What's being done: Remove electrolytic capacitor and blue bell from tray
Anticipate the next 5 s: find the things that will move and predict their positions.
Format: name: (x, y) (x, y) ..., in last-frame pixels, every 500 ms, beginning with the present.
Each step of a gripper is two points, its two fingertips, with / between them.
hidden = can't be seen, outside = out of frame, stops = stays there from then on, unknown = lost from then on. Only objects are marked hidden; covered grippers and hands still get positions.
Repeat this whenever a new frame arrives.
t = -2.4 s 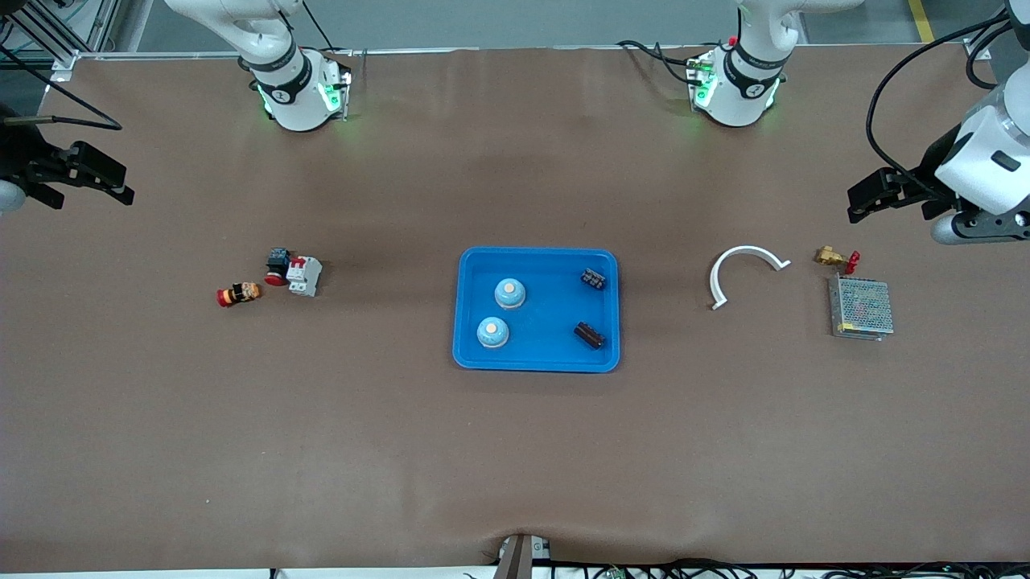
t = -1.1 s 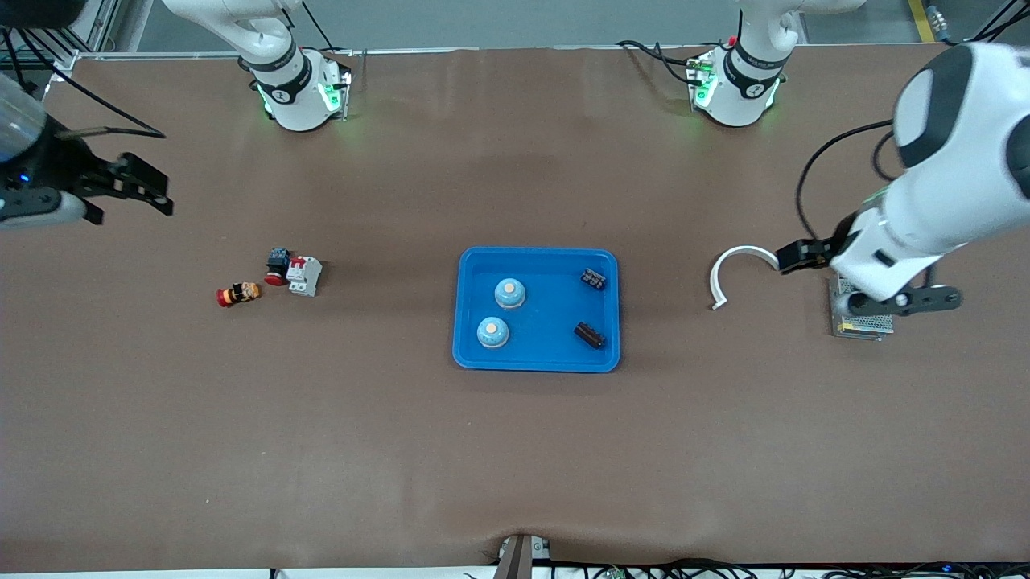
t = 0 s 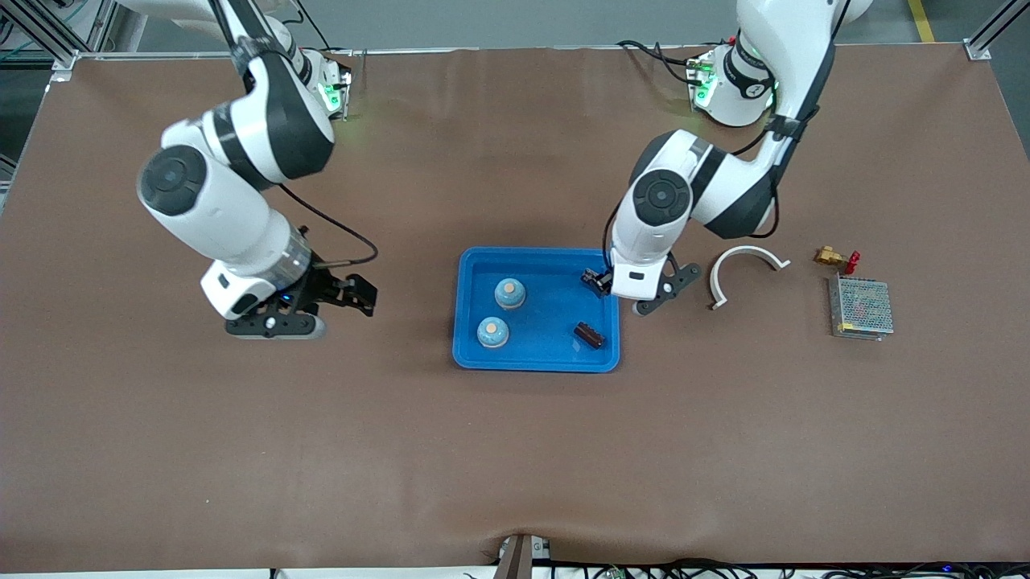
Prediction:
robot's left gripper: (605, 290)/(635, 268) (586, 290)/(609, 266) (578, 292)/(598, 269) (581, 292)/(599, 269) (584, 289)/(597, 273) (584, 290)/(592, 279) (608, 302)/(619, 290) (697, 310)/(711, 299) (775, 309)/(791, 302) (790, 310)/(805, 303) (785, 306)/(800, 299)
robot's right gripper: (319, 312)/(370, 311) (357, 321)/(405, 323) (404, 320)/(451, 323) (409, 321)/(455, 324) (422, 320)/(468, 322) (432, 325)/(477, 326) (443, 323)/(488, 323) (452, 322)/(496, 321) (457, 323)/(500, 322) (460, 329)/(503, 330) (466, 330)/(508, 330)

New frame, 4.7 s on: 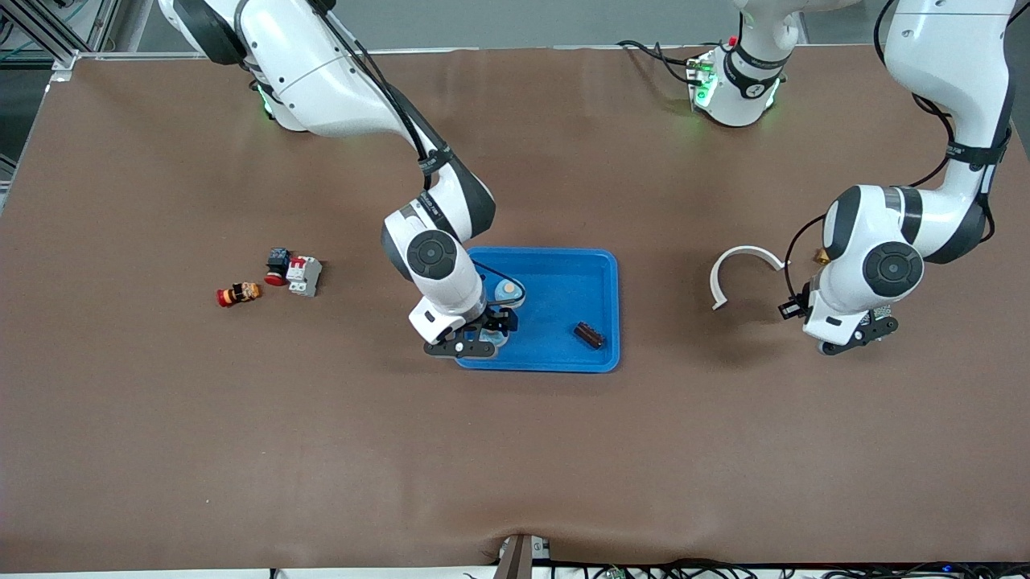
light blue bell: (492, 333) (492, 333) (492, 333) (492, 333) (492, 333) (492, 333) (492, 333) (492, 332) (484, 332) (439, 348) (370, 368)
robot's left gripper: (793, 308)/(808, 302) (784, 305)/(798, 299) (777, 310)/(803, 298) (777, 321)/(823, 304) (740, 329)/(789, 314) (654, 330)/(693, 305) (597, 338)/(616, 318) (575, 346)/(593, 325) (573, 343)/(591, 323) (576, 339)/(588, 325) (580, 338)/(589, 326)
robot's right gripper: (462, 331)/(504, 331) (468, 331)/(510, 331) (470, 331)/(511, 331) (468, 333)/(509, 332) (469, 333)/(511, 332) (472, 333)/(510, 332) (476, 333)/(507, 332) (478, 333)/(508, 332) (476, 329)/(507, 329) (422, 347)/(455, 343) (353, 370)/(387, 360)

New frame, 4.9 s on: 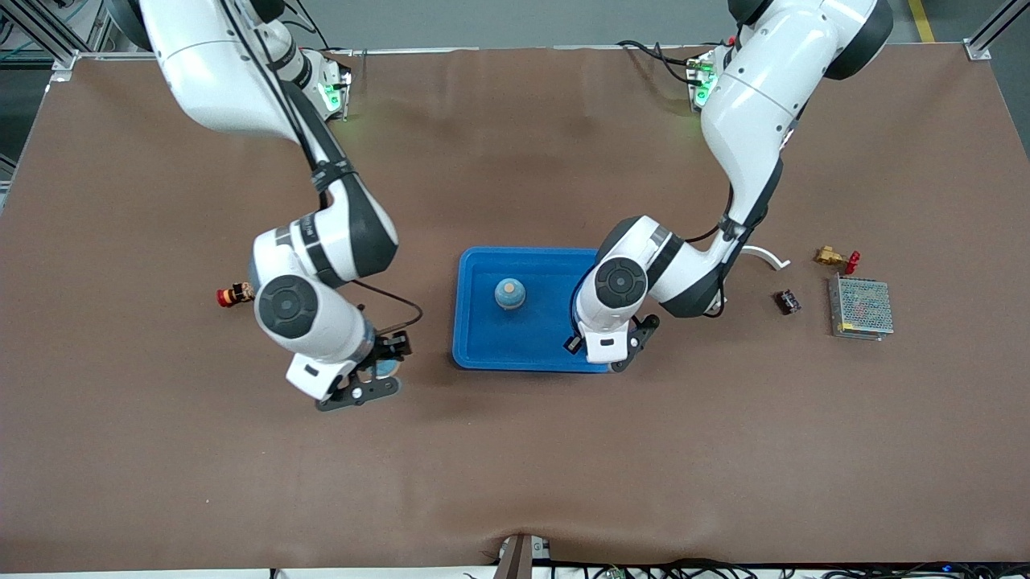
light blue bell: (381, 365) (332, 379) (283, 393) (255, 402) (257, 404) (262, 404) stops
robot's left gripper: (579, 338)/(588, 326) (609, 334)/(621, 322) (712, 340)/(727, 333) (754, 330)/(770, 327) (751, 318)/(766, 316) (750, 311)/(764, 309) (743, 318)/(781, 314) (776, 343)/(828, 333) (832, 322)/(892, 307) (863, 274)/(929, 258) (905, 222)/(971, 206)
robot's right gripper: (368, 364)/(401, 355) (297, 390)/(330, 374) (241, 401)/(270, 379) (241, 411)/(265, 386) (243, 413)/(265, 388) (249, 415)/(270, 390) (249, 416)/(270, 391) (255, 415)/(276, 390) (256, 415)/(276, 390) (253, 422)/(281, 387) (267, 418)/(302, 387)

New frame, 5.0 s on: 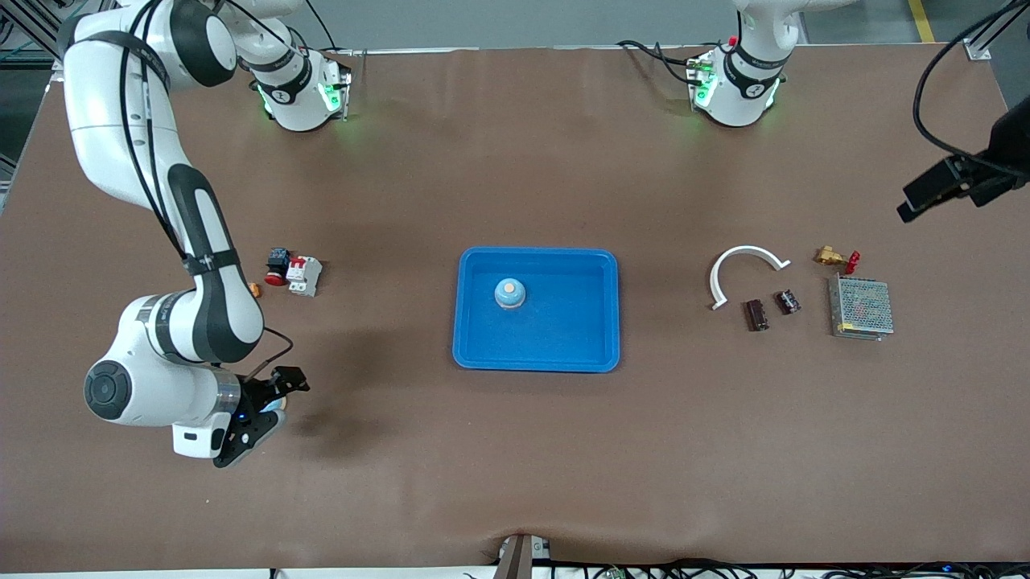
robot's left gripper: (905, 218)/(971, 203) (887, 187)/(958, 182) (880, 187)/(949, 183) (864, 187)/(932, 184) stops
robot's right gripper: (269, 417)/(304, 387) (314, 391)/(358, 381) (401, 347)/(448, 349) (448, 322)/(495, 322) (472, 315)/(516, 313) (486, 302)/(529, 299) (492, 299)/(533, 295) (491, 297)/(532, 293) stops

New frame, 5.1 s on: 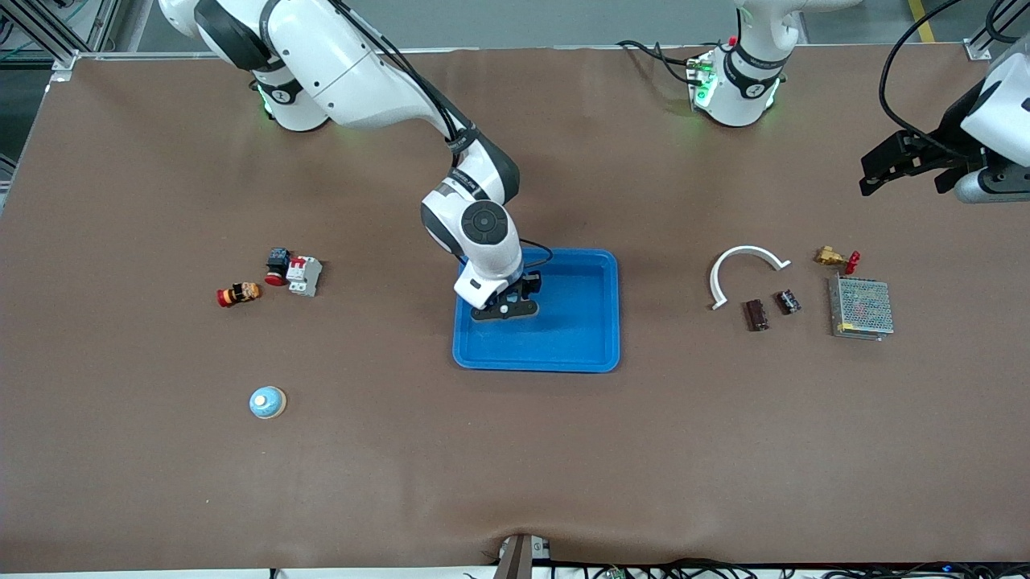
light blue bell: hidden hidden hidden (405, 333) (332, 352) (267, 363) (240, 371) (229, 379) stops
robot's right gripper: (495, 298)/(524, 295) (495, 299)/(523, 295) (472, 304)/(502, 300) (386, 337)/(417, 327) (312, 361)/(341, 345) (254, 373)/(280, 353) (224, 380)/(247, 358) (217, 391)/(238, 368) (221, 396)/(241, 373) (220, 398)/(241, 373) (211, 406)/(241, 372)

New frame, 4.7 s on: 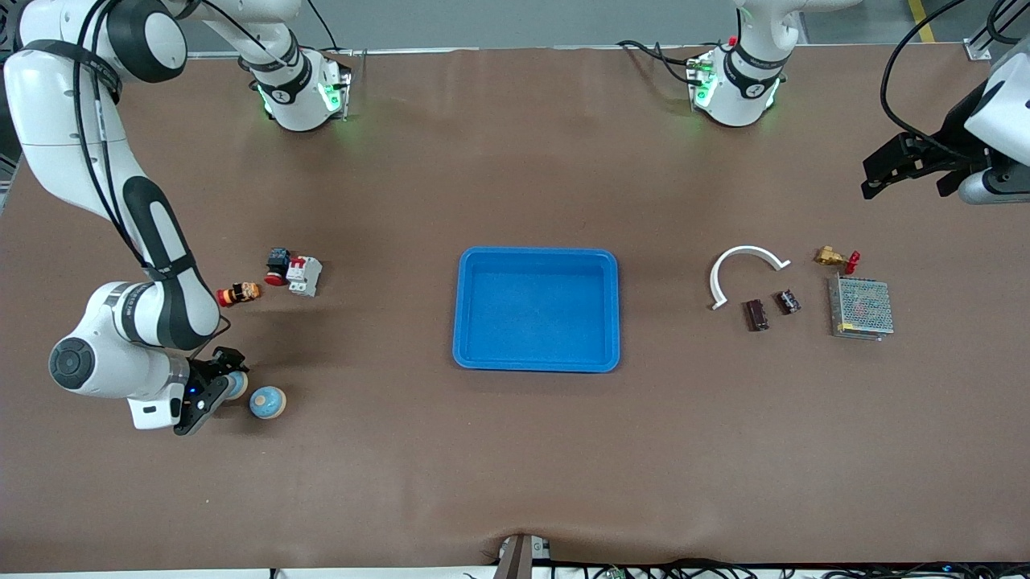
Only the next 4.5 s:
robot's right gripper: (215, 401)/(242, 370) (205, 405)/(237, 372) (180, 376)/(222, 349) (133, 290)/(187, 271) (110, 208)/(171, 199) (89, 190)/(150, 187) (52, 185)/(116, 186) (60, 188)/(124, 188) (80, 193)/(143, 190) (70, 193)/(134, 191)

